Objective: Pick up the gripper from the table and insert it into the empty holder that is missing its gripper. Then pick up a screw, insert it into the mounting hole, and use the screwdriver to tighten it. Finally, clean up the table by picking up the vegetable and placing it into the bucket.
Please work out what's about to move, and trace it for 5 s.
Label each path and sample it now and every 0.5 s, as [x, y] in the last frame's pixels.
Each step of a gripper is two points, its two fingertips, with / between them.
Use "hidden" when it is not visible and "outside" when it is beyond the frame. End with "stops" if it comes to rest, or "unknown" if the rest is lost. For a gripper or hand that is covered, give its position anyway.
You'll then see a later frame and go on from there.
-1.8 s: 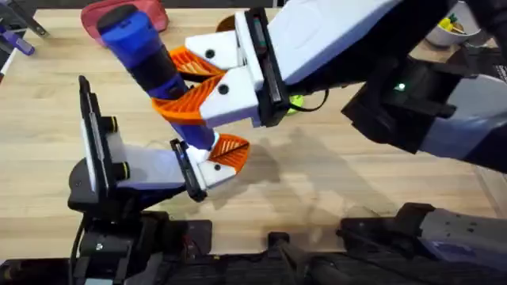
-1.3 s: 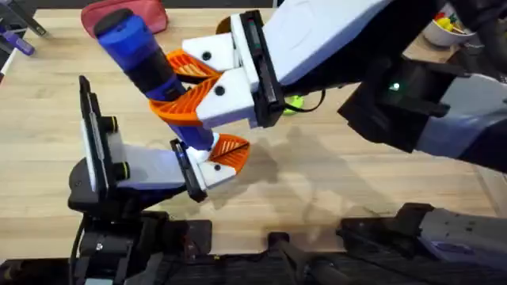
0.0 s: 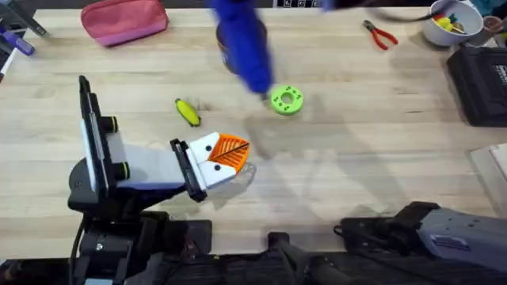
blue electric screwdriver: [239, 28] [331, 38] [366, 51] [363, 66] [359, 82] [357, 87] stops
robot's left gripper: [251, 146]/[251, 146] [251, 146]/[251, 146] [251, 146]/[251, 146] [251, 146]/[251, 146] [251, 146]/[251, 146] [251, 146]/[251, 146] [251, 146]/[251, 146] [251, 146]/[251, 146] [251, 146]/[251, 146] [249, 142]/[252, 148] [237, 118]/[261, 161]
robot's right gripper: outside outside [345, 48]/[345, 48] [334, 68]/[334, 68] [343, 87]/[343, 87] [344, 95]/[348, 72] [341, 85]/[351, 52] [335, 44]/[377, 18] [393, 36]/[458, 29] [384, 107]/[439, 103] [384, 106]/[438, 103]

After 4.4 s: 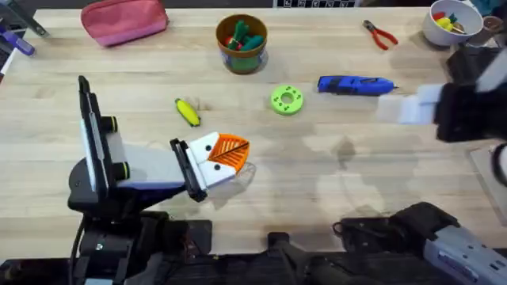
yellow and green toy corn: [188, 112] [188, 112] [188, 112] [188, 112] [188, 112] [188, 112] [188, 112] [187, 110] [185, 107] [215, 48] [236, 19]
robot's left gripper: [251, 146]/[251, 146] [240, 125]/[262, 166] [204, 87]/[243, 120] [155, 65]/[202, 68] [140, 102]/[182, 82] [164, 114]/[198, 96] [177, 122]/[206, 105] [193, 113]/[193, 113] [191, 105]/[191, 105] [220, 7]/[220, 7] [244, 19]/[244, 19]

